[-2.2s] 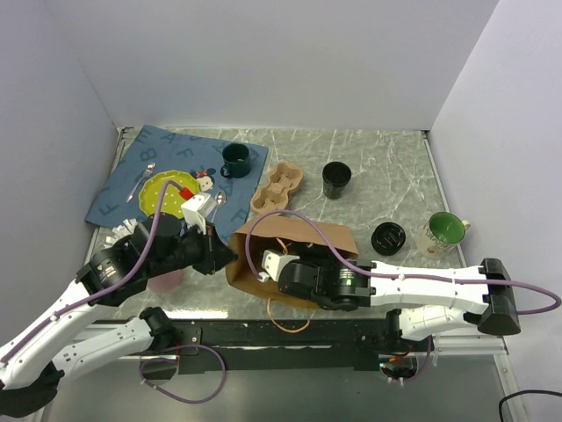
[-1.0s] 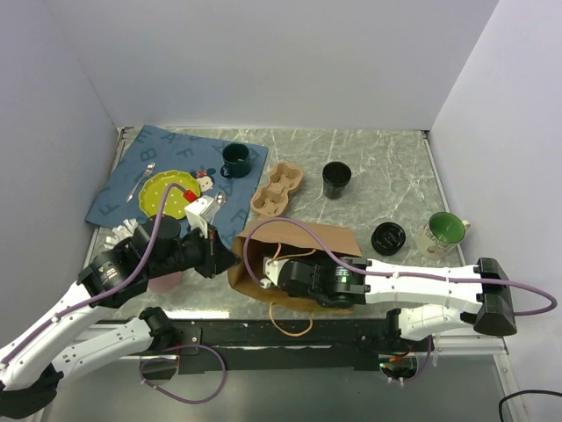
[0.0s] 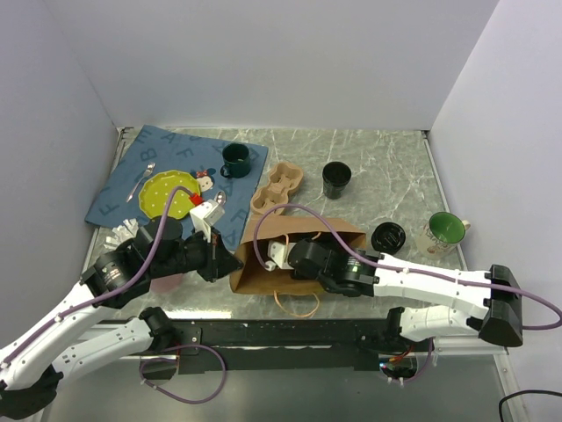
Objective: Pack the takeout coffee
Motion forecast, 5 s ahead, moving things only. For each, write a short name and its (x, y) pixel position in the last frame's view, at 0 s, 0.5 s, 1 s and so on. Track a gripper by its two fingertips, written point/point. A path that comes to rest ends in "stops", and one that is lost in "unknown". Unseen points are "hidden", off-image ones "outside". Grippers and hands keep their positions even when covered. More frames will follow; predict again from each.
robot's right gripper: (317, 254)/(321, 229) (311, 260)/(314, 235) (308, 257)/(312, 232) (314, 254)/(320, 230) (314, 254)/(320, 230) (310, 253)/(317, 229) (306, 251)/(314, 227) (305, 250)/(314, 227) (304, 247)/(313, 225) (303, 245)/(312, 222) (309, 247)/(320, 222)

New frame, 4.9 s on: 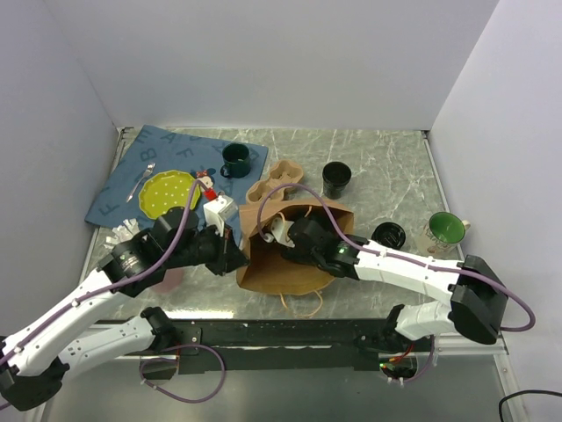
brown paper bag: (294, 247) (299, 249) (302, 246) (308, 242) (315, 242) (318, 240) (319, 236) (317, 229) (315, 223) (316, 220) (316, 218)
robot's left gripper: (250, 260)/(250, 260) (252, 258)/(252, 258) (255, 256)/(255, 256) (259, 250)/(259, 250) (264, 238)/(264, 238) (265, 235)/(265, 235) (265, 232)/(266, 232) (259, 223)/(264, 223) (255, 206)/(267, 206) (247, 198)/(263, 198) (199, 184)/(230, 177)
robot's right gripper: (307, 247)/(318, 221) (314, 252)/(326, 224) (317, 254)/(329, 225) (318, 255)/(330, 226) (322, 263)/(333, 233) (323, 261)/(331, 236) (319, 247)/(326, 225) (318, 232)/(327, 211) (319, 206)/(330, 187) (322, 185)/(333, 170) (326, 163)/(352, 144)

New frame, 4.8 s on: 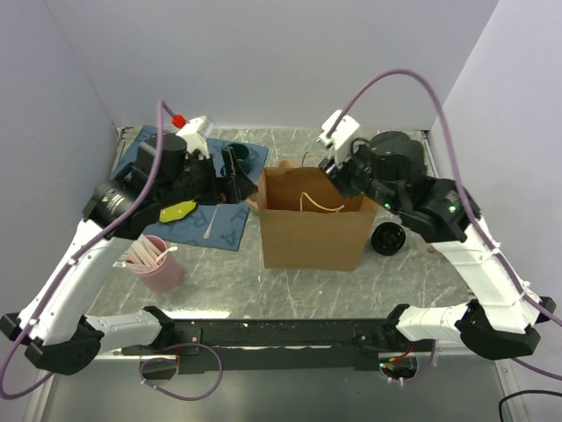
white wrapped straw: (146, 251) hidden hidden hidden hidden hidden (146, 251) (144, 244) (143, 222) (170, 160) (230, 156)
robot's left gripper: (226, 187)/(256, 186) (151, 201)/(184, 183) (162, 250)/(185, 235) (163, 265)/(181, 251) (164, 256)/(178, 248) (166, 246)/(169, 245) (164, 240)/(164, 240) (163, 211)/(163, 211) (163, 191)/(163, 191) (145, 165)/(145, 165) (249, 133)/(249, 133)
robot's right gripper: (326, 170)/(340, 156) (322, 200)/(350, 180) (338, 247)/(358, 220) (341, 251)/(360, 220) (341, 252)/(359, 221) (339, 251)/(357, 221) (330, 246)/(348, 216) (325, 234)/(345, 203) (329, 213)/(353, 180) (335, 208)/(361, 175) (344, 208)/(371, 176)

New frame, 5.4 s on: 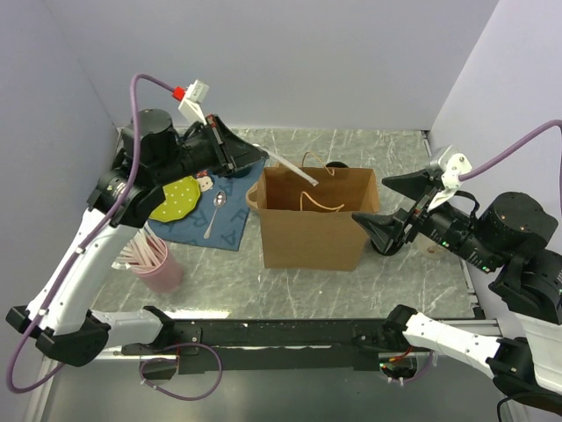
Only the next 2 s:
white wrapped straw: (285, 164) (278, 196) (275, 207) stops
robot's left gripper: (268, 153)/(268, 153) (262, 172)/(279, 167) (219, 164)/(245, 164) (211, 194)/(235, 195) (209, 193)/(231, 193)
robot's right gripper: (349, 208)/(377, 176) (349, 207)/(380, 183) (359, 213)/(392, 211) (374, 208)/(404, 212) (376, 205)/(405, 210)

